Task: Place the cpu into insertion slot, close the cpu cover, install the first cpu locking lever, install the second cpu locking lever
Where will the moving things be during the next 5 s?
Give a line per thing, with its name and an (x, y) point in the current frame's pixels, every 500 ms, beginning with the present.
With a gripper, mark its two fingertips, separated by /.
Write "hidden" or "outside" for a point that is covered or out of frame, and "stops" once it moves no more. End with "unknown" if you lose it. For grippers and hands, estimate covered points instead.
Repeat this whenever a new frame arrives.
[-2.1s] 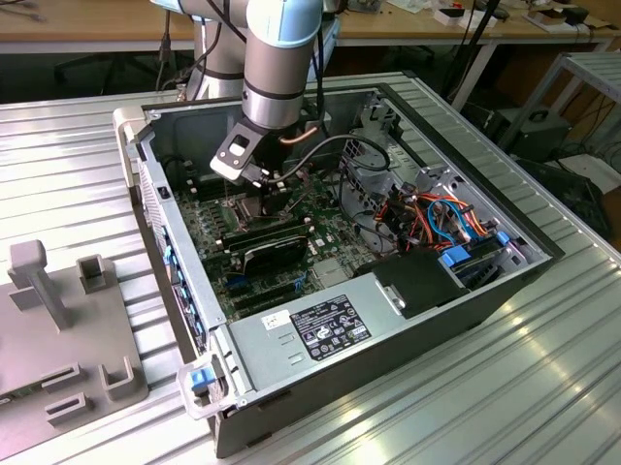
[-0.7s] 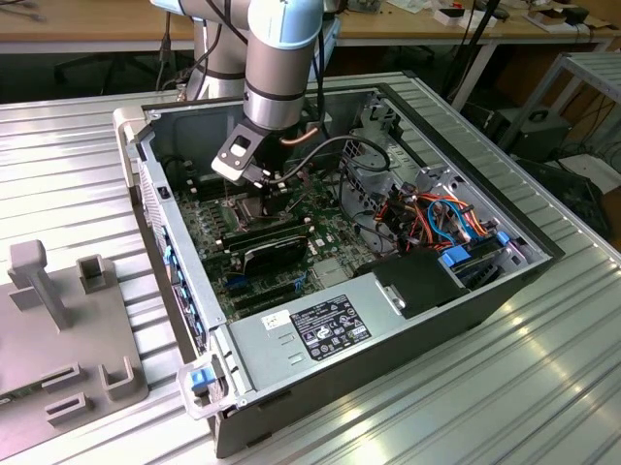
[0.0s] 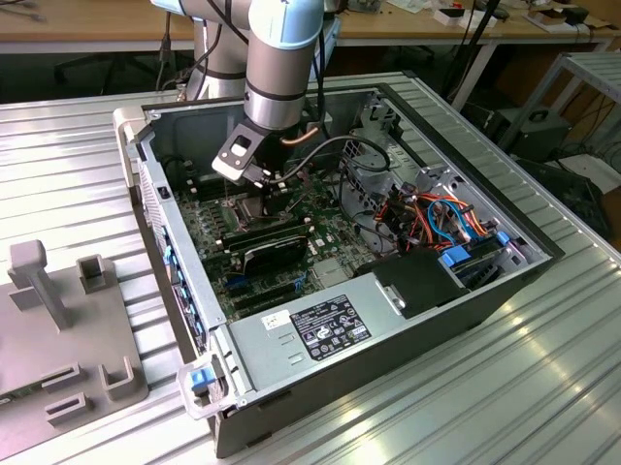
gripper: (267, 223)/(257, 204) (267, 223)/(257, 204) (268, 223)/(256, 202) (268, 223)/(256, 202) (269, 218)/(257, 197) (270, 215)/(257, 193) (268, 213)/(258, 194) (264, 206)/(262, 202) stops

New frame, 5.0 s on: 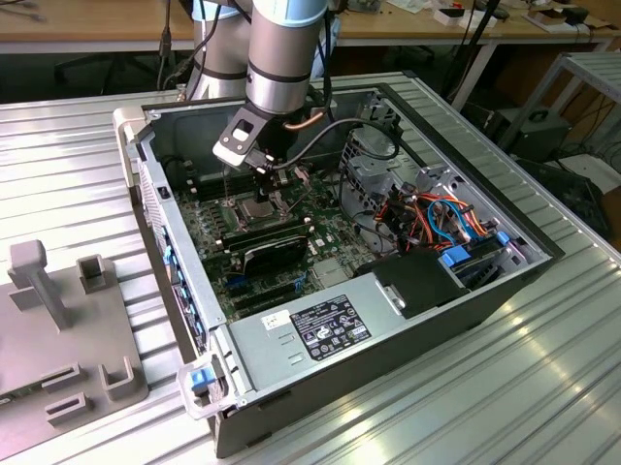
gripper: (263, 204)/(263, 204) (263, 203)/(263, 203) (264, 197)/(264, 196) (265, 191)/(265, 191) (267, 191)/(267, 190) (275, 189)/(275, 189) (279, 188)/(278, 188) (279, 185)/(278, 185) (285, 183)/(285, 183) (291, 181)/(291, 181) (292, 177)/(292, 177)

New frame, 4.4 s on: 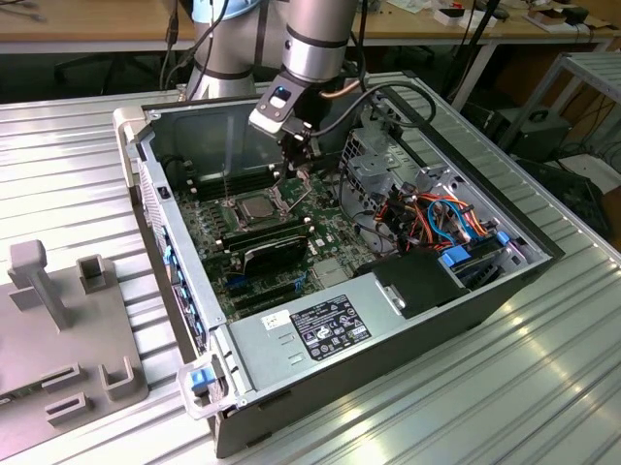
gripper: (290, 181)/(290, 181) (292, 178)/(292, 177) (295, 175)/(295, 175) (302, 174)/(302, 173) (313, 171)/(313, 171) (311, 178)/(310, 178) (309, 179)/(309, 178) (308, 179)/(308, 179) (306, 180)/(306, 180) (304, 181)/(304, 180) (301, 182)/(301, 182)

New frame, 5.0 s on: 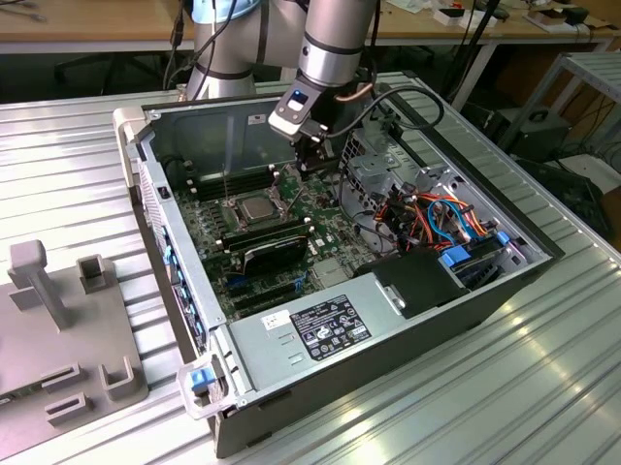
metal CPU cover frame: (285, 188) (284, 187) (283, 187) (281, 187) (275, 192) (268, 196) (261, 201) (256, 204) stops
gripper: (301, 182)/(301, 182) (298, 183)/(298, 183) (296, 184)/(295, 184) (293, 185)/(293, 184) (290, 185)/(290, 185) (286, 186)/(286, 186) (284, 187)/(283, 187) (282, 187)/(282, 187) (277, 189)/(277, 189) (264, 195)/(264, 194) (247, 202)/(247, 201)

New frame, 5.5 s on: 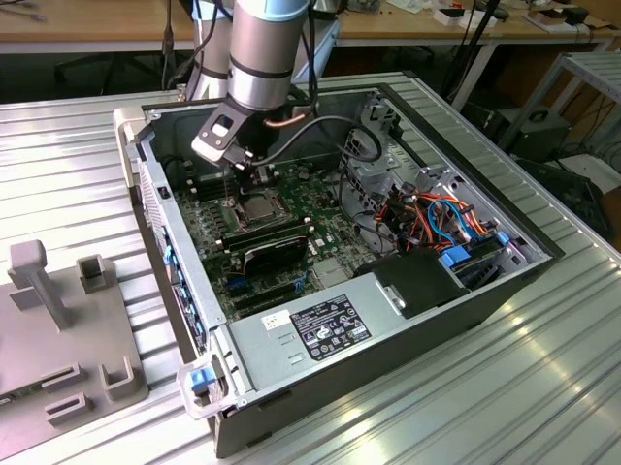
gripper: (244, 204)/(244, 204) (243, 207)/(243, 207) (243, 209)/(242, 209) (242, 210)/(242, 210) (242, 208)/(242, 208) (245, 209)/(245, 208) (247, 209)/(247, 209) (247, 209)/(247, 209) (248, 208)/(248, 208) (258, 206)/(258, 206) (258, 206)/(258, 206)

